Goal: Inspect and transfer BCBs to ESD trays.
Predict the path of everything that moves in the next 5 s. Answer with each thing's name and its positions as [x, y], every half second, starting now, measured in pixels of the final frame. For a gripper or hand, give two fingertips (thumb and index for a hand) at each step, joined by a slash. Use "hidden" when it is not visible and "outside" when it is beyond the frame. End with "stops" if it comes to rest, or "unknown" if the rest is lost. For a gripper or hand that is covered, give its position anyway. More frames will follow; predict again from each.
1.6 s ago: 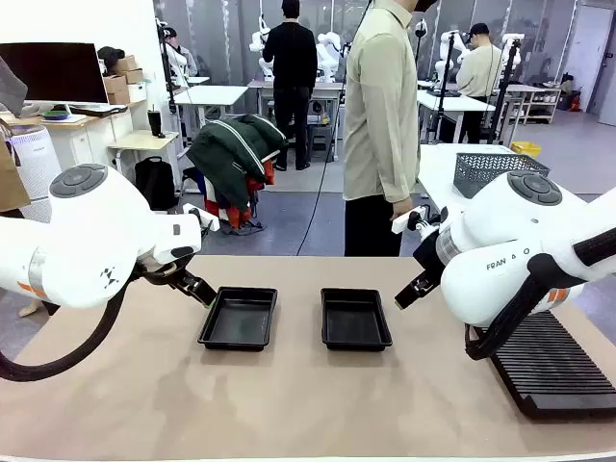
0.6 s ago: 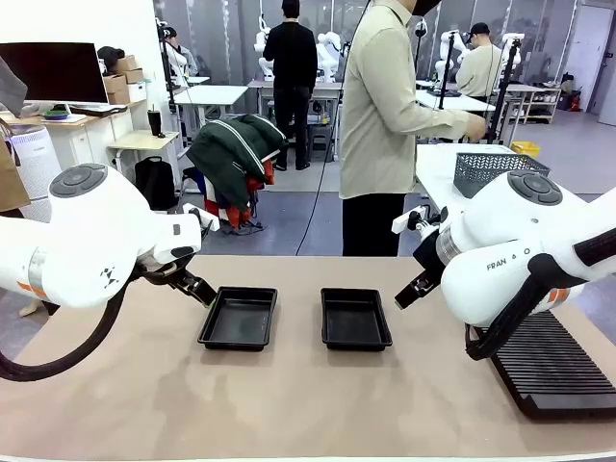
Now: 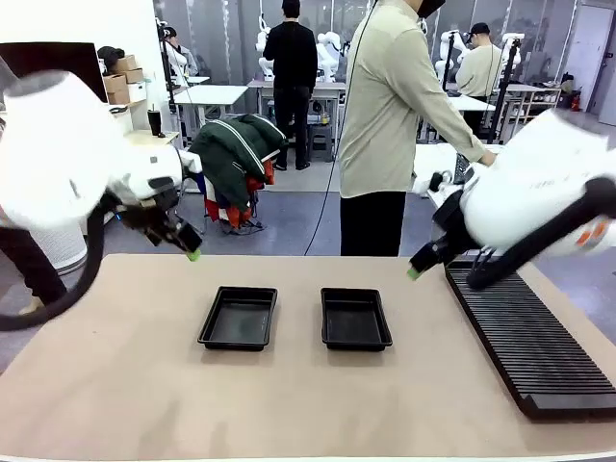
green circuit board: hidden hidden hidden [509, 150] [497, 135] [485, 119] [473, 104] [479, 112] [486, 115] stops
hand on the left: [500, 165]/[503, 172] [503, 160]/[508, 166] [507, 155]/[512, 159] [511, 150]/[517, 152] [500, 136]/[506, 140] [489, 123]/[496, 128] [478, 109]/[485, 115] [459, 121]/[460, 128] [451, 133]/[452, 140] [461, 126]/[463, 132] [471, 119]/[473, 125]
hand on the right: outside outside outside outside outside outside [466, 106]/[480, 103] [470, 117]/[493, 98] [476, 118]/[501, 99] [474, 116]/[494, 102] [472, 114]/[486, 105]
robot's left gripper: [196, 259]/[162, 244] [183, 200]/[144, 197] [169, 160]/[127, 173] [153, 119]/[107, 139] [149, 112]/[102, 133] [144, 107]/[95, 128] [140, 104]/[91, 125] [136, 109]/[83, 127] [134, 106]/[81, 124] stops
robot's right gripper: [441, 264]/[411, 277] [501, 206]/[471, 203] [556, 176]/[528, 154] [603, 159]/[573, 126] [614, 160]/[584, 125] outside/[594, 124] outside/[607, 111] outside/[612, 105] outside/[614, 107] stops

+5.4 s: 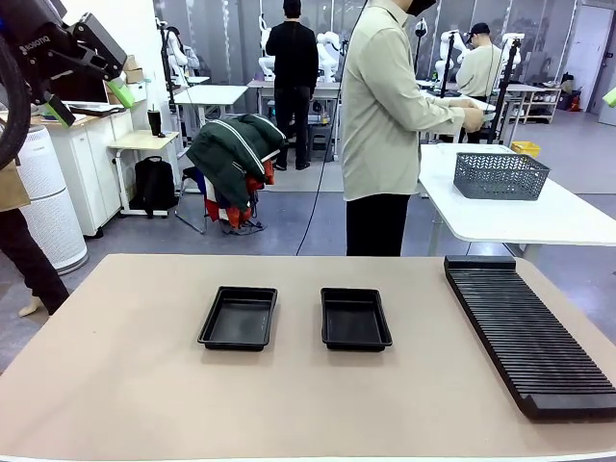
green circuit board: [482, 115] [482, 114] [483, 115] [484, 117] [488, 115] [493, 113] [488, 114] [488, 114] [469, 119] [449, 125] [425, 154]
hand on the left: [479, 114]/[481, 119] [483, 112]/[484, 118] [484, 113]/[487, 119] [486, 115]/[490, 120] [488, 111]/[493, 120] [489, 108]/[497, 120] [489, 114]/[493, 121] [487, 115]/[492, 122] [471, 115]/[477, 126] [455, 115]/[462, 129] [423, 143]/[424, 159]
hand on the right: [470, 113]/[480, 107] [470, 113]/[480, 108] [471, 114]/[481, 109] [472, 115]/[481, 111] outside outside outside outside outside [445, 113]/[454, 109] [430, 140]/[439, 140]

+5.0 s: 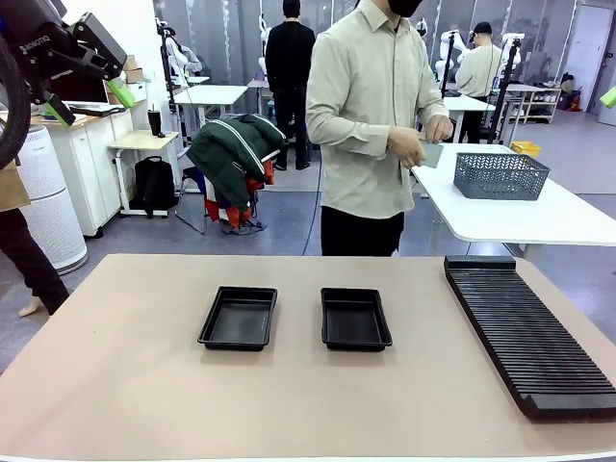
green circuit board: [425, 154] [455, 174] [506, 258] [514, 293] [513, 302] stops
hand on the left: [423, 143]/[424, 159] [378, 201]/[375, 218] [321, 222]/[317, 232] [313, 224]/[310, 232] [309, 220]/[307, 228] [301, 230]/[300, 239] [297, 245]/[295, 254] [323, 251]/[321, 260] [369, 245]/[364, 252] [399, 216]/[394, 222] [424, 189]/[420, 196]
hand on the right: [430, 140]/[439, 140] [462, 162]/[469, 165] [513, 244]/[522, 247] [523, 282]/[532, 283] [526, 298]/[533, 301] [491, 225]/[513, 222] [419, 212]/[422, 218] [413, 208]/[412, 214] outside outside outside
robot's right gripper: outside/[604, 107] outside/[604, 107] outside/[604, 107] outside/[604, 107] outside/[604, 107] outside/[604, 107] outside/[608, 105] outside [598, 186]/[608, 206] [566, 222]/[587, 250] [543, 247]/[565, 274]

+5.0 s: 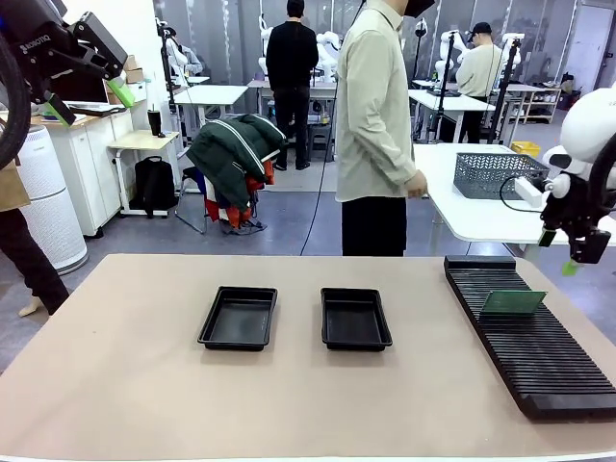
green circuit board: hidden hidden hidden hidden hidden [512, 147] [486, 110] [484, 116] [492, 126] stops
hand on the left: [424, 189]/[420, 196] [490, 115]/[491, 124] [495, 144]/[498, 152] [500, 173]/[505, 180] [507, 168]/[512, 174] [519, 143]/[522, 149] [492, 111]/[498, 118] [491, 111]/[499, 119] [457, 141]/[456, 148] [460, 141]/[459, 148] [476, 132]/[475, 139]
hand on the right: outside outside outside outside outside outside [469, 107]/[480, 101] [475, 115]/[489, 107] [480, 131]/[504, 115] [482, 128]/[506, 113] [481, 124]/[499, 113]
robot's right gripper: [543, 247]/[565, 274] [523, 263]/[542, 289] [514, 273]/[532, 299] [511, 276]/[529, 302] [510, 278]/[528, 303] [510, 278]/[528, 302] [511, 281]/[527, 304] [510, 285]/[522, 304] [512, 288]/[521, 303] [514, 294]/[520, 303] [517, 298]/[521, 304]

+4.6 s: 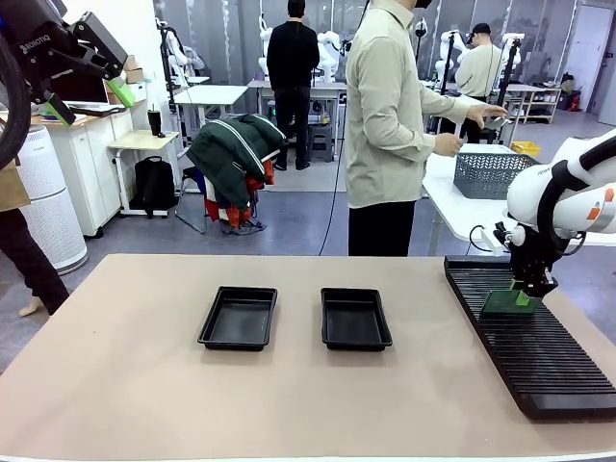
green circuit board: [513, 302] [513, 302] [513, 301] [516, 293] [539, 257] [570, 213] [580, 194] [580, 194] [571, 195] [547, 197] [494, 208]
green circuit board: [495, 122] [494, 122] [494, 123] [494, 124] [495, 125] [498, 123] [503, 114] [500, 115] [493, 115] [477, 113] [450, 141]
hand on the left: [461, 141]/[459, 148] [480, 129]/[479, 137] [496, 120]/[495, 128] [500, 121]/[499, 129] [501, 123]/[501, 131] [487, 124]/[491, 133] [469, 118]/[472, 126] [462, 120]/[466, 127] [468, 118]/[472, 126] [486, 113]/[490, 123] [450, 134]/[446, 152]
hand on the right: [482, 127]/[506, 113] [480, 123]/[497, 113] [479, 120]/[489, 113] [479, 120]/[488, 114] [480, 121]/[488, 115] [488, 116]/[496, 121] [500, 111]/[504, 128] [499, 120]/[500, 129] [489, 114]/[493, 119] [468, 102]/[476, 98] [451, 132]/[460, 131]
robot's right gripper: [515, 295]/[521, 304] [518, 299]/[520, 303] [519, 301]/[520, 302] [520, 297]/[520, 298] [544, 257]/[545, 258] [586, 202]/[587, 203] [592, 193]/[592, 193] [590, 193]/[591, 193] [590, 193]/[591, 193] [557, 197]/[557, 197] [498, 207]/[498, 207]

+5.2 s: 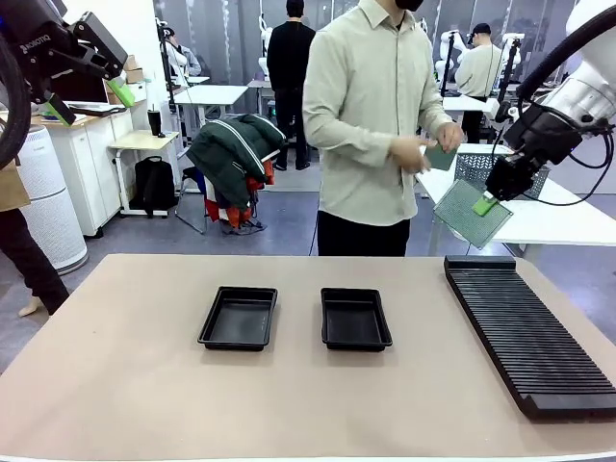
green circuit board: [473, 214] [475, 239] [512, 294] [516, 292] [519, 291] [521, 291] [520, 290] [476, 287] [402, 282] [329, 277] [281, 282]
green circuit board: [441, 155] [471, 170] [499, 222] [503, 254] [507, 285] [509, 297] stops
hand on the left: [435, 143]/[428, 167] [330, 232]/[324, 242] [309, 228]/[306, 237] [310, 227]/[307, 236] [311, 227]/[309, 234] [307, 228]/[305, 236] [301, 238]/[299, 246] outside outside outside outside
hand on the right: [444, 148]/[452, 148] [478, 159]/[488, 160] [506, 211]/[515, 212] [511, 240]/[520, 242] [516, 269]/[525, 272] [519, 263]/[533, 264] [466, 231]/[475, 236] outside outside outside outside
robot's right gripper: [479, 213]/[479, 213] [479, 238]/[479, 238] [518, 296]/[517, 296] [525, 292]/[524, 292] [526, 293]/[525, 292] [527, 293]/[525, 292] [527, 293]/[526, 292] [481, 270]/[480, 269] [391, 260]/[390, 259] [330, 278]/[329, 277] [275, 280]/[274, 279]

